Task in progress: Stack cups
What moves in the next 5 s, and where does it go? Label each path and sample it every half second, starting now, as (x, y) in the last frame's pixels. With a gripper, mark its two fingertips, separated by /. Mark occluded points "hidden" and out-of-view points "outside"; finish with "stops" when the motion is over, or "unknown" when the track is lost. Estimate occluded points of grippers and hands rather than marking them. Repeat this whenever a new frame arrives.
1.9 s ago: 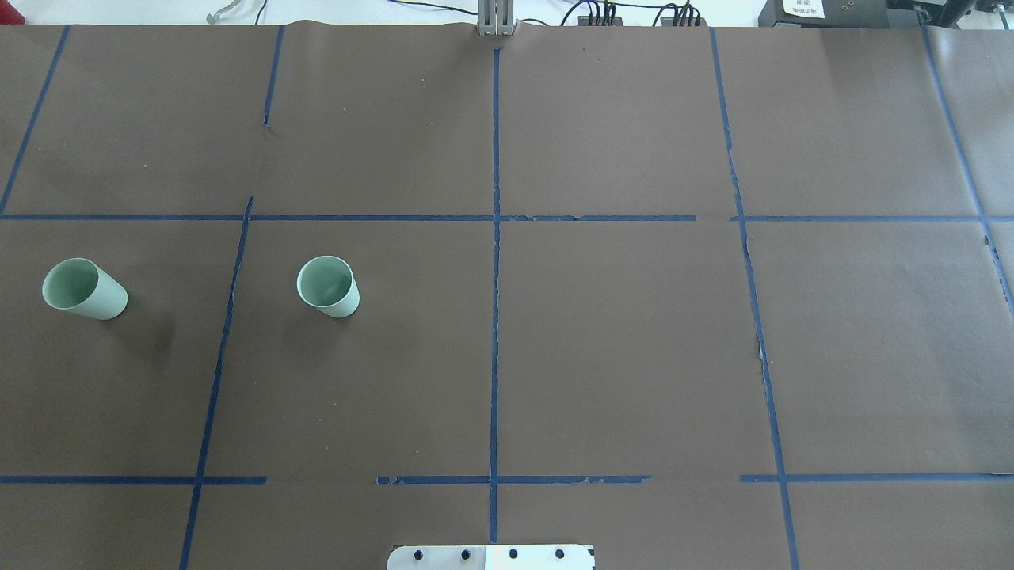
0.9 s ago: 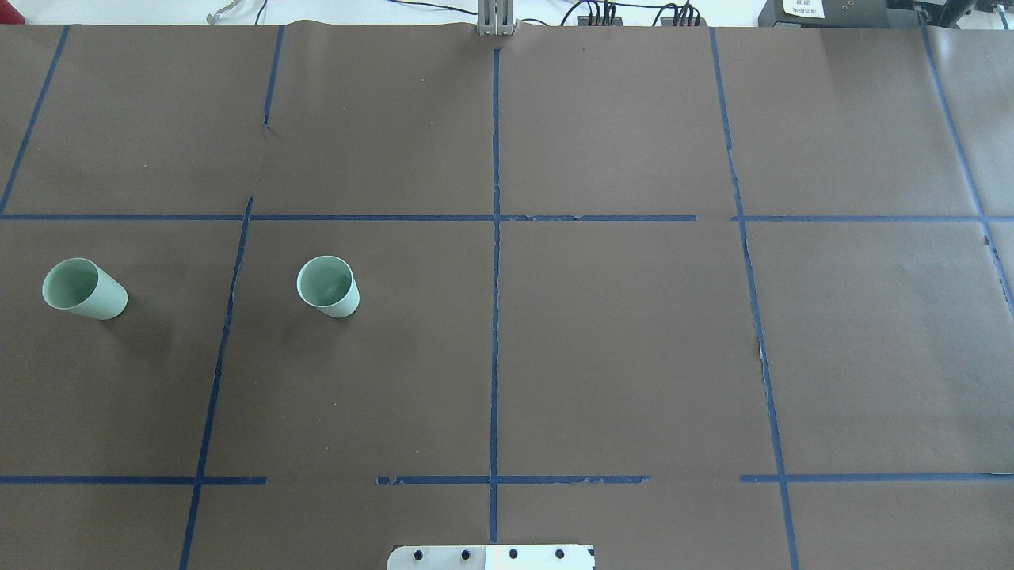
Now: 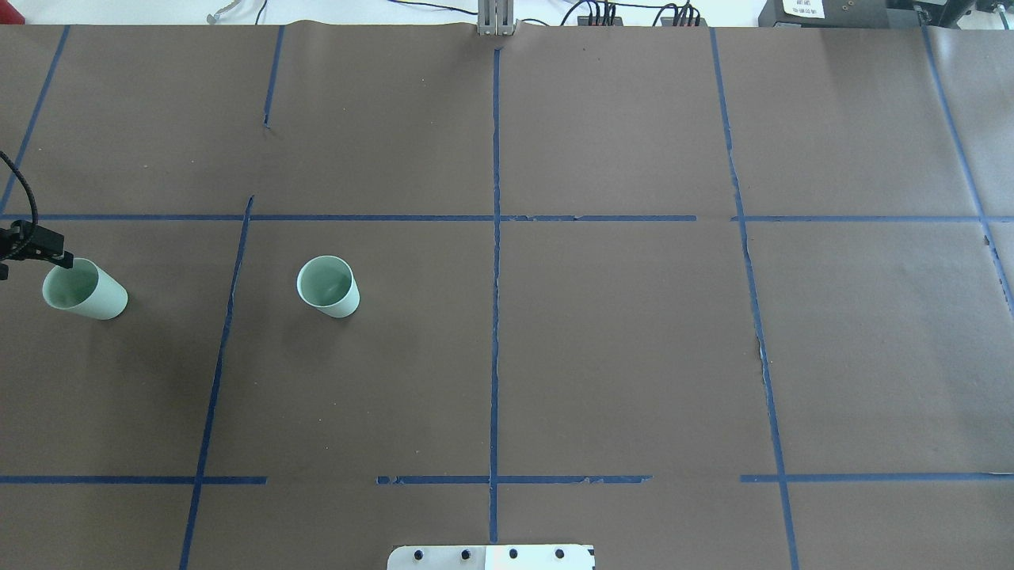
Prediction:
pale green cup: (84, 288) (84, 288) (84, 288) (84, 288) (85, 291) (109, 282) (164, 253) (218, 224) (265, 221) (306, 246) (316, 260)
black robot gripper: (71, 264)/(5, 277) (80, 271)/(15, 284) (83, 283)/(18, 295) (87, 295)/(27, 307) (76, 300)/(49, 307) (91, 290)/(81, 294) (143, 262)/(133, 268) (195, 234)/(186, 242) (242, 232)/(233, 240) (285, 257)/(275, 265) (294, 269)/(285, 276)

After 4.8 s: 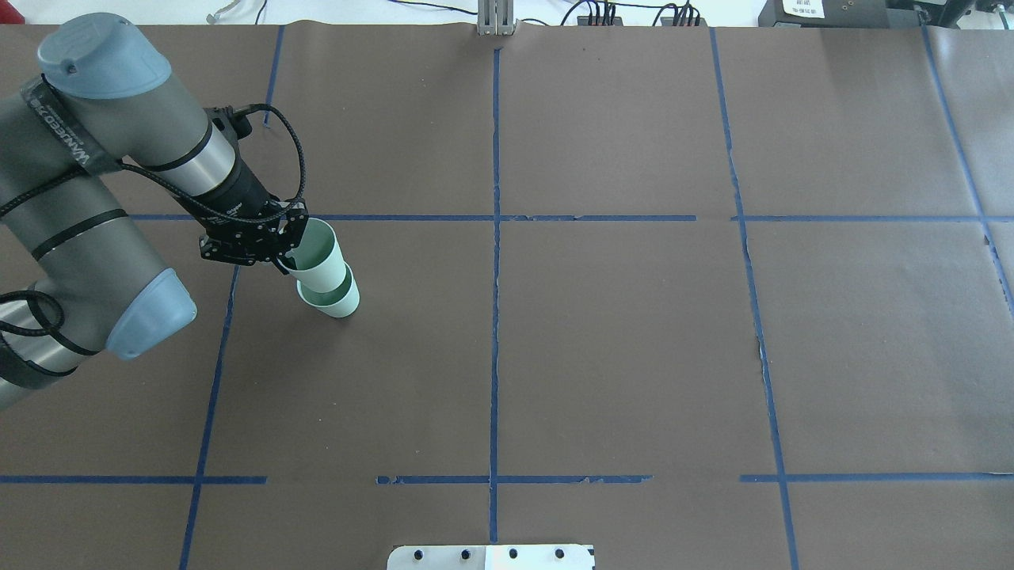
pale green cup: (314, 255) (320, 269) (325, 280) stops
black robot gripper: (293, 264)/(284, 272) (299, 274)/(284, 282) (307, 261)/(260, 278) (200, 184)/(127, 197) outside outside outside outside outside outside outside

